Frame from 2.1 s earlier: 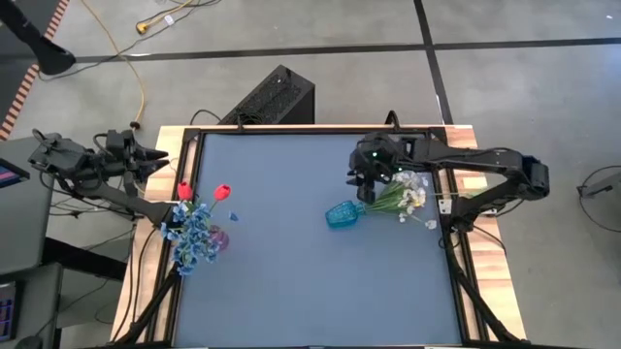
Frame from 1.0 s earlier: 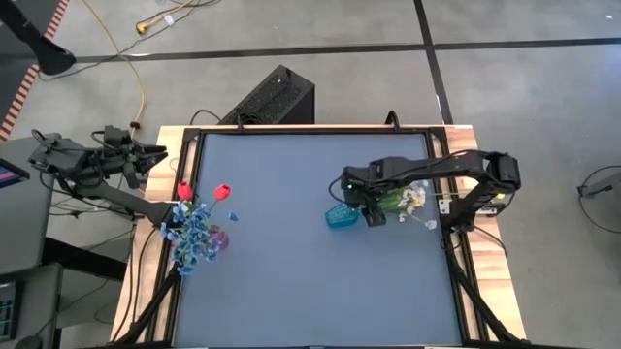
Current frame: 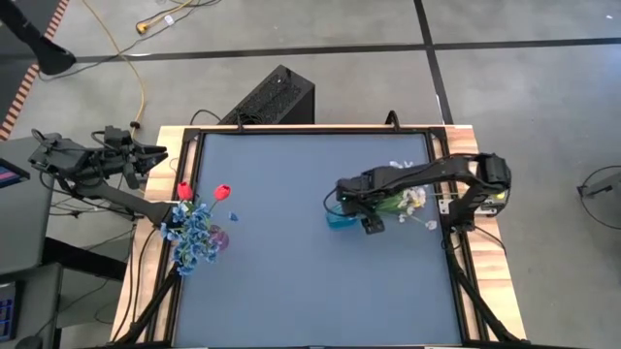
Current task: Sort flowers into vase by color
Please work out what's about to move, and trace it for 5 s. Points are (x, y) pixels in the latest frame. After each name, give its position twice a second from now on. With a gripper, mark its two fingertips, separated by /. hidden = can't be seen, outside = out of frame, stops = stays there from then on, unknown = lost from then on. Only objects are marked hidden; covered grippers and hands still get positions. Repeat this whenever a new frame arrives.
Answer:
blue glass vase: (343, 214) (343, 214) (346, 216) (352, 218) (323, 245) (320, 239) stops
white flower bunch: (398, 197) (398, 197) (399, 192) (401, 183) (387, 184) stops
robot's left gripper: (168, 150)/(169, 155) (168, 150)/(169, 155) (168, 151)/(169, 156) (168, 151)/(169, 156) (169, 155)/(170, 160) (169, 157)/(170, 162) (170, 159)/(170, 164) (171, 164)/(170, 170) (179, 174)/(178, 182) (189, 170)/(187, 180) (189, 171)/(188, 180)
robot's right gripper: (365, 222)/(361, 203) (367, 223)/(364, 205) (369, 214)/(367, 202) (376, 210)/(370, 198) (341, 230)/(334, 224) (347, 237)/(336, 221) (356, 245)/(353, 222) (353, 205)/(365, 189) (347, 190)/(364, 185) (333, 248)/(341, 228) (335, 253)/(338, 231)

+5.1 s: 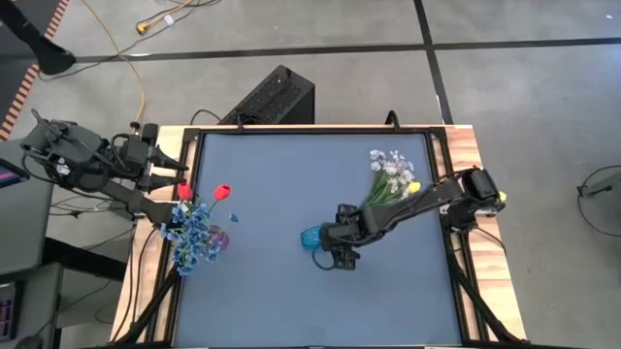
blue glass vase: (319, 238) (319, 238) (316, 237) (316, 237) (315, 238) (316, 235) (314, 223) (319, 206) (323, 190) stops
robot's left gripper: (189, 171)/(188, 180) (189, 170)/(188, 179) (189, 166)/(188, 175) (189, 164)/(189, 173) (189, 158)/(190, 167) stops
robot's right gripper: (335, 251)/(338, 229) (342, 243)/(343, 222) (337, 243)/(339, 222) (336, 233)/(334, 212) (333, 236)/(326, 216) (333, 235)/(329, 222) (332, 216)/(327, 207) (332, 179)/(324, 175) stops

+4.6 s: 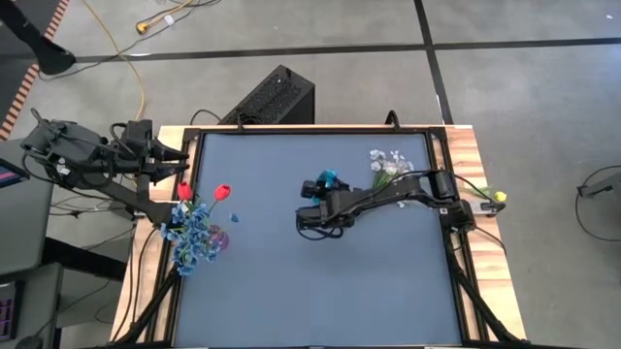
blue glass vase: (324, 188) (320, 190) (320, 189) (316, 191) (316, 192) (341, 189) (344, 188) (344, 188) (344, 188) (339, 190) (331, 194)
robot's right gripper: (335, 176)/(325, 174) (330, 178)/(319, 176) (330, 178)/(318, 176) (324, 188)/(312, 183) (320, 193)/(308, 187) (321, 212)/(311, 197) (342, 184)/(357, 173) (358, 178)/(371, 178) (356, 181)/(367, 180) (353, 184)/(355, 184) (344, 185)/(345, 184)

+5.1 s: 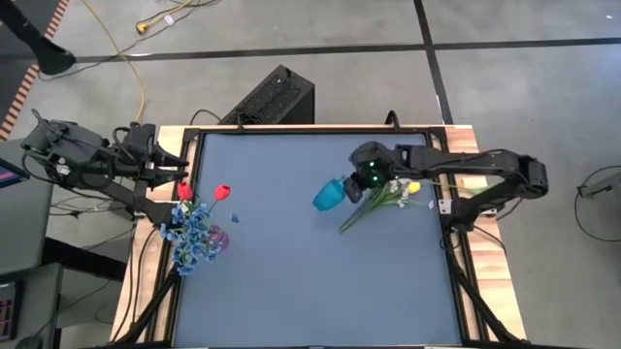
blue glass vase: (330, 195) (325, 199) (321, 202) stops
robot's right gripper: (344, 183)/(345, 182) (329, 192)/(330, 191) (320, 202)/(320, 200) (324, 207)/(322, 195) (345, 188)/(350, 172) (402, 166)/(409, 153) (426, 183)/(431, 170) (430, 188)/(433, 175) (432, 190)/(435, 178) (436, 182)/(436, 182) (419, 163)/(419, 162)

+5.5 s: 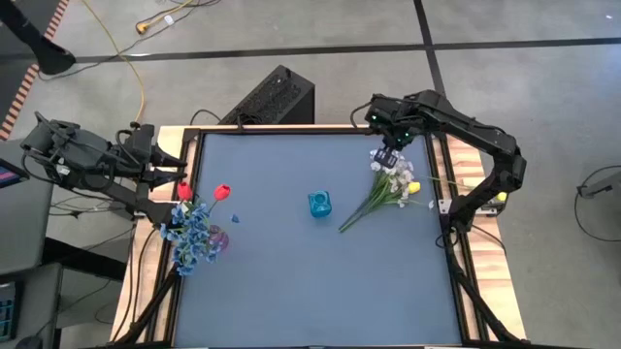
yellow tulip: (468, 187) (468, 187) (468, 187) (468, 187) (468, 187) (468, 190) (468, 172) (424, 147) (350, 116) (277, 86) (225, 76)
robot's left gripper: (188, 167)/(188, 175) (188, 168)/(188, 177) (188, 166)/(188, 174) (188, 167)/(188, 174) (188, 164)/(189, 171) (188, 164)/(189, 171) (188, 164)/(189, 172) (190, 162)/(190, 170) (198, 166)/(197, 176) (194, 145)/(192, 155) (220, 136)/(219, 145)
robot's right gripper: (394, 142)/(394, 142) (427, 168)/(431, 162) (427, 183)/(431, 167) (429, 184)/(434, 170) (428, 183)/(431, 173) (426, 180)/(426, 179) (443, 173)/(443, 172) (407, 135)/(407, 134) (357, 99)/(358, 99) (314, 84)/(315, 83) (302, 92)/(303, 91)

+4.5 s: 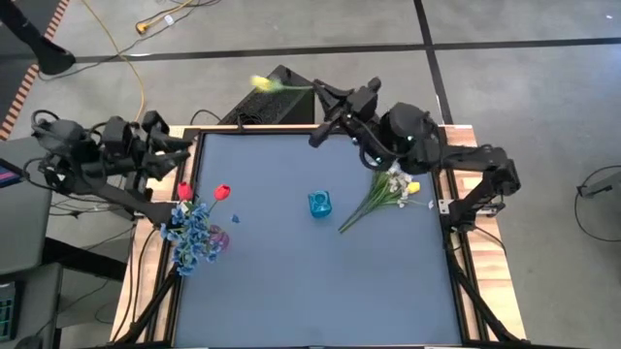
yellow tulip: (277, 86) (225, 76) (202, 66) (192, 79) (182, 83) (186, 90) (224, 106) (250, 114) (256, 118) stops
robot's left gripper: (194, 145)/(192, 155) (220, 136)/(219, 145) (225, 104)/(223, 112) (217, 91)/(214, 99) (208, 87)/(208, 87) (205, 89)/(205, 89) (247, 119)/(247, 119) (275, 134)/(275, 134) (275, 137)/(275, 137) (274, 137)/(274, 137) (273, 136)/(273, 142)
robot's right gripper: (314, 84)/(315, 83) (302, 92)/(303, 91) (302, 99)/(302, 98) (294, 104)/(294, 103) (288, 107)/(290, 103) (277, 135)/(286, 118) (291, 129)/(300, 113) (276, 146)/(283, 129) (271, 149)/(277, 138) (274, 144)/(275, 142) (274, 144)/(274, 143)

